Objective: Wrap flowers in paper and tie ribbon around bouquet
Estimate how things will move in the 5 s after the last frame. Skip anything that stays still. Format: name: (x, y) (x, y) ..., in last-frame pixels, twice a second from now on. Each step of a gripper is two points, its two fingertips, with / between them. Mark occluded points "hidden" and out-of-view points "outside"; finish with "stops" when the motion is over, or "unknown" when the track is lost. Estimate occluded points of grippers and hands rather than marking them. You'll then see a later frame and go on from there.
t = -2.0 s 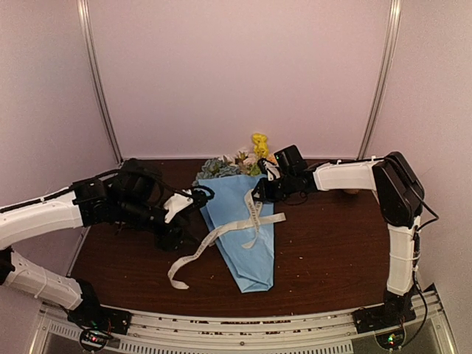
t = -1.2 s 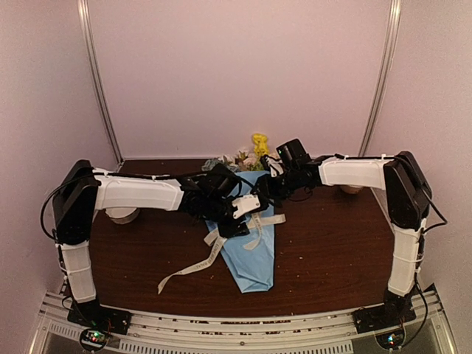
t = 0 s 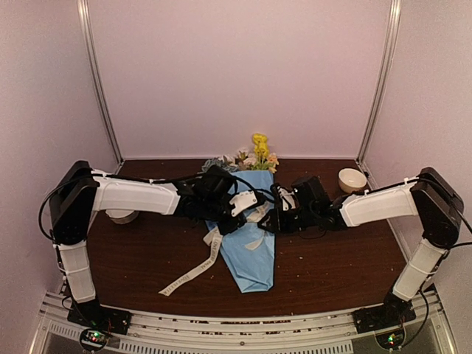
left gripper: (246, 223)/(243, 225) (241, 222)/(238, 225) (243, 215)/(241, 218) (245, 209)/(243, 211) (244, 206)/(243, 209) (244, 206)/(243, 209) (244, 206)/(243, 209) (241, 206)/(232, 213) (222, 234)/(207, 244) (204, 271)/(189, 280) (204, 261)/(192, 271)
right gripper: (258, 223)/(263, 228) (265, 198)/(268, 202) (260, 198)/(265, 205) (259, 207)/(265, 215) (272, 214)/(278, 221) (279, 219)/(287, 227) (270, 227)/(276, 233) (269, 230)/(273, 236) (271, 228)/(274, 233) (270, 226)/(273, 230) (271, 225)/(274, 229)

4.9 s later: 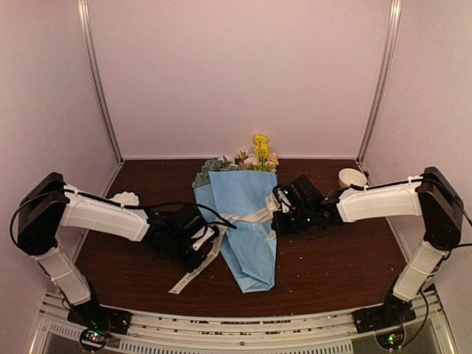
flower bouquet in blue paper: (242, 215) (242, 215) (242, 215) (241, 215) (241, 215) (240, 214) (239, 214) (239, 214) (234, 210) (233, 218) (232, 226)
cream printed ribbon: (221, 234) (222, 234) (223, 234) (224, 228) (224, 221) (224, 215) (223, 211) (224, 209) (237, 210) (241, 229) (241, 241)
left gripper: (204, 261)/(191, 271) (209, 264)/(197, 271) (215, 266)/(202, 271) (199, 249)/(190, 254) (183, 232)/(177, 237) (168, 214)/(165, 219) (160, 202)/(158, 207) (159, 203)/(157, 208) (143, 220)/(141, 224) (113, 226)/(113, 232) (103, 234)/(104, 240)
right gripper: (271, 225)/(274, 229) (271, 224)/(274, 229) (271, 223)/(274, 228) (287, 219)/(290, 223) (303, 214)/(305, 218) (311, 204)/(313, 208) (294, 181)/(297, 185) (277, 161)/(280, 165) (334, 162)/(335, 167) (390, 207)/(389, 212) (398, 224)/(398, 229)

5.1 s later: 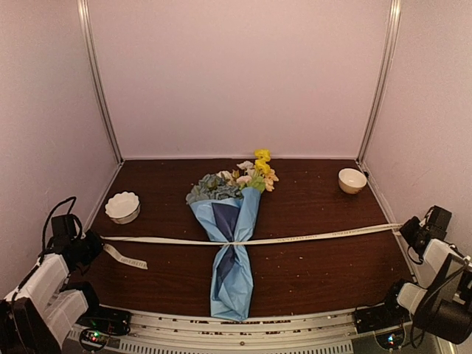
flower bouquet in blue paper: (232, 227) (230, 230) (229, 232) (229, 233) (229, 233) (229, 233) (229, 233) (229, 233) (230, 234) (234, 235) (237, 237)
cream printed ribbon: (242, 243) (242, 246) (242, 249) (243, 251) (244, 250) (238, 251) (235, 251) (236, 251) (244, 250) (258, 251) (263, 253)
left gripper: (102, 238)/(103, 243) (99, 243)/(99, 248) (98, 248)/(99, 252) (113, 229)/(114, 233) (138, 193)/(138, 197) (161, 163)/(160, 166) (186, 142)/(185, 146) (190, 135)/(189, 139) (176, 187)/(170, 201) (187, 243)/(173, 261) (224, 257)/(210, 268)
right gripper: (400, 226)/(400, 230) (403, 231)/(402, 235) (404, 233)/(404, 237) (386, 213)/(386, 220) (354, 178)/(356, 189) (329, 178)/(335, 190) (265, 223)/(278, 232) (214, 229)/(222, 234) (212, 230)/(216, 234) (220, 232)/(223, 236) (221, 229)/(223, 233)

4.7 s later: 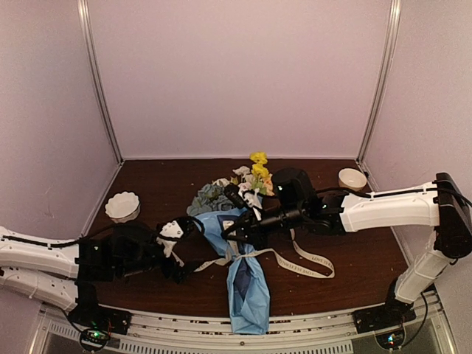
cream printed ribbon: (265, 253) (260, 254) (258, 254) (258, 254) (257, 254) (251, 254) (241, 253) (232, 252) (229, 252) (224, 253) (222, 252)
left gripper: (204, 263)/(187, 279) (235, 249)/(224, 258) (237, 232)/(233, 238) (237, 236)/(235, 239) (240, 236)/(238, 239) (241, 238)/(239, 242) (241, 240)/(238, 244) (240, 242)/(238, 246) (240, 244)/(236, 248) (230, 250)/(218, 258) (205, 251)/(192, 262)
right gripper: (222, 234)/(224, 237) (220, 226)/(223, 230) (228, 220)/(232, 225) (265, 215)/(273, 224) (290, 237)/(297, 247) (279, 234)/(285, 243) (259, 229)/(264, 237) (240, 223)/(244, 232) (233, 225)/(235, 233) (236, 228)/(238, 231) (237, 226)/(239, 229)

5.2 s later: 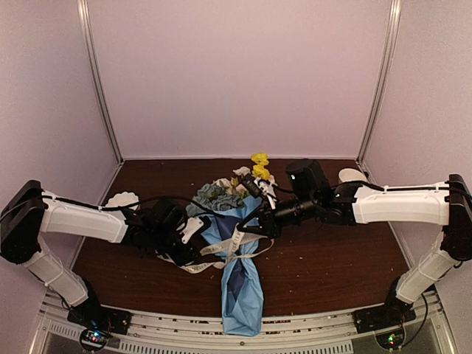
cream printed ribbon: (222, 252) (223, 251) (225, 256) (230, 258) (236, 258) (236, 257) (235, 257) (235, 257) stops
left gripper: (201, 254)/(189, 264) (200, 254)/(195, 260) (226, 262)/(223, 266) (267, 265)/(264, 268) (296, 259)/(292, 261) (276, 248)/(270, 249) (256, 237)/(248, 236) (243, 225)/(237, 226) (241, 225)/(238, 228) (234, 227)/(231, 230) (215, 235)/(207, 243)
right gripper: (237, 226)/(239, 229) (239, 223)/(240, 227) (239, 213)/(241, 216) (241, 206)/(242, 209) (241, 205)/(243, 209) (239, 208)/(241, 212) (237, 211)/(239, 215) (235, 214)/(238, 218) (242, 231)/(246, 235) (247, 240)/(251, 244) (249, 241)/(253, 244)

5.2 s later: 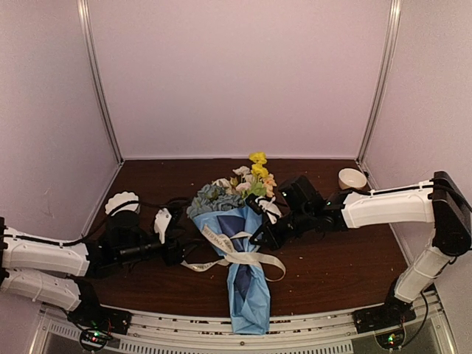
left gripper: (204, 240)/(192, 251) (232, 238)/(223, 249) (253, 237)/(246, 247) (249, 240)/(244, 245) (249, 240)/(244, 244) (249, 239)/(244, 242) (248, 237)/(244, 241) (248, 236)/(243, 240) (247, 235)/(243, 239) (239, 234)/(234, 240) (218, 237)/(212, 247)
right gripper: (250, 240)/(254, 243) (250, 241)/(254, 244) (249, 242)/(253, 245) (247, 245)/(252, 247) (248, 245)/(253, 249) (248, 240)/(253, 245) (248, 235)/(253, 242) (245, 234)/(251, 241) (242, 232)/(249, 240) (245, 231)/(254, 240) (251, 233)/(258, 240)

